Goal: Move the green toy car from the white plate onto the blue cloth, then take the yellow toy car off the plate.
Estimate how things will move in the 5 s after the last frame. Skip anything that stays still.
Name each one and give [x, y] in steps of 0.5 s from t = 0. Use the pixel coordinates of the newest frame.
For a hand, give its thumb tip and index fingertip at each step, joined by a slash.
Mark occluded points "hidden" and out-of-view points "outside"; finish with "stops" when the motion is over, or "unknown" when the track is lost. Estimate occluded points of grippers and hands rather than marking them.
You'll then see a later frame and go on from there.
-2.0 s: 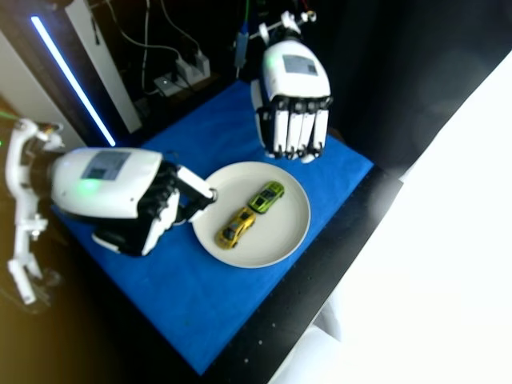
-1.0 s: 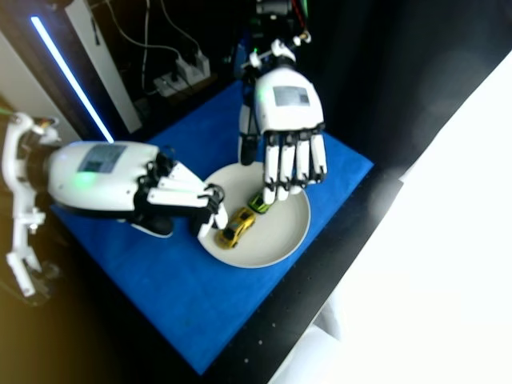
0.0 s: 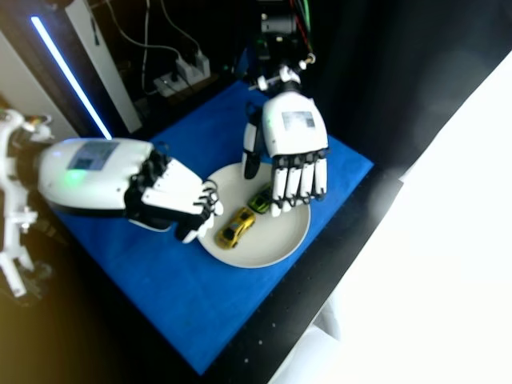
green toy car: [266, 197] [266, 197] [265, 197] [267, 194] [269, 191] [270, 169] [255, 149] [235, 130] [221, 123] [214, 131] [209, 138]
left robot hand: [166, 226]/[219, 208] [168, 223]/[219, 206] [168, 222]/[219, 202] [169, 222]/[219, 202] [168, 224]/[218, 202] [167, 225]/[216, 204] [164, 227]/[214, 207] [162, 230]/[212, 212] [161, 231]/[211, 215] stops
right robot hand: [250, 177]/[275, 214] [252, 181]/[276, 216] [255, 183]/[278, 216] [262, 184]/[281, 205] [267, 183]/[279, 201] [269, 162]/[281, 176] [255, 142]/[262, 155] [236, 124]/[237, 137] [219, 111]/[225, 128] [205, 105]/[231, 133] [199, 99]/[240, 135]

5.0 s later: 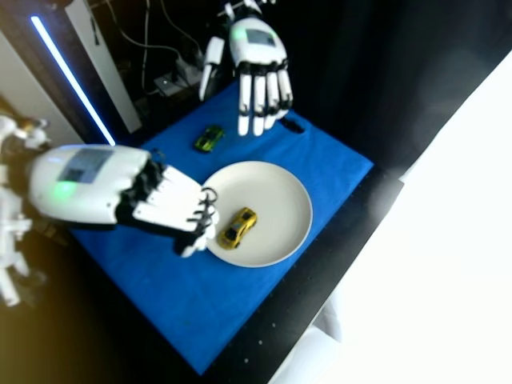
left robot hand: [170, 230]/[214, 217] [195, 235]/[233, 221] [218, 240]/[249, 225] [222, 242]/[254, 222] [218, 226]/[262, 224] [221, 228]/[259, 226] [225, 228]/[255, 230] [227, 227]/[252, 232] [231, 223]/[253, 228] [236, 215]/[258, 219] [236, 207]/[258, 210]
right robot hand: [202, 98]/[242, 134] [210, 101]/[244, 132] [217, 104]/[245, 131] [220, 108]/[242, 130] [233, 111]/[243, 113] [233, 111]/[242, 114] stops

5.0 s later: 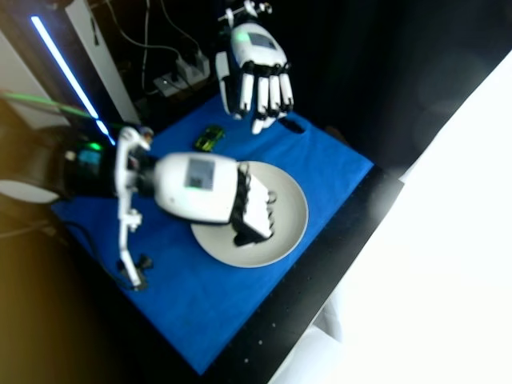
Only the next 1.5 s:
left robot hand: [240, 208]/[262, 211] [201, 199]/[223, 200] [162, 190]/[183, 189] [139, 184]/[159, 182]

